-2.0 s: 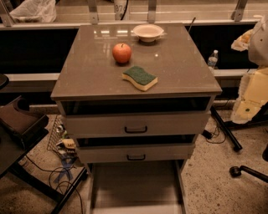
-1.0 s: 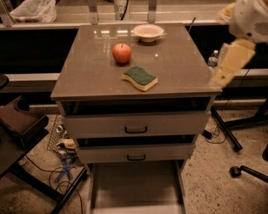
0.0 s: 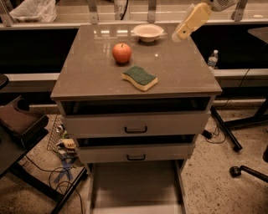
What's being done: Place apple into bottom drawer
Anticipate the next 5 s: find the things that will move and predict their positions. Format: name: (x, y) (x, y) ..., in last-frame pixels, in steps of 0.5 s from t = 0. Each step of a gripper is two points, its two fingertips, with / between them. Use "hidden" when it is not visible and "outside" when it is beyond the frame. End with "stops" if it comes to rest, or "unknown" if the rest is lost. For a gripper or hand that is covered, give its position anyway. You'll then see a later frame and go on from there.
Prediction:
red apple: (122, 53) (122, 53) (122, 53) (122, 53) (122, 53) (122, 53) (122, 53) (121, 53) (121, 53) (119, 53) (120, 47)
robot gripper: (176, 39)/(175, 32) (167, 43)/(166, 36) (149, 53)/(148, 46) (136, 61)/(135, 52) (127, 63)/(127, 53) (121, 63)/(122, 52) (114, 64)/(116, 51) (113, 62)/(116, 50) (113, 60)/(116, 48) (111, 60)/(115, 49) (113, 56)/(116, 42)

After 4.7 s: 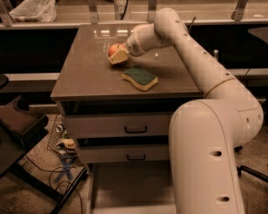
red apple: (118, 53) (122, 43) (137, 37) (166, 62) (189, 88) (202, 107) (196, 116) (186, 135) (182, 164) (178, 186) (175, 189)
robot gripper: (110, 61)/(114, 49) (114, 53)/(117, 39) (128, 49)/(133, 33) (156, 75)/(163, 55) (179, 101)/(186, 80) (192, 119)/(199, 97) (186, 127)/(192, 106) (176, 146)/(183, 124) (171, 174)/(179, 153) (168, 195)/(175, 174) (166, 199)/(173, 178)

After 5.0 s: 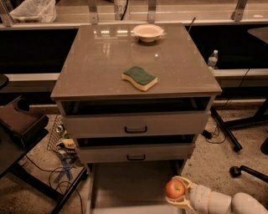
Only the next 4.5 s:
red apple: (175, 189) (172, 194) (167, 201) (160, 200) (152, 197) (145, 195) (141, 199) (137, 203) stops
robot gripper: (166, 199)/(173, 178) (164, 203)/(170, 184) (160, 209)/(165, 191) (153, 208)/(158, 191) (146, 205)/(151, 189) (139, 203)/(144, 186) (134, 206)/(139, 190) (131, 211)/(135, 194) (130, 212)/(134, 194) (130, 212)/(134, 194)

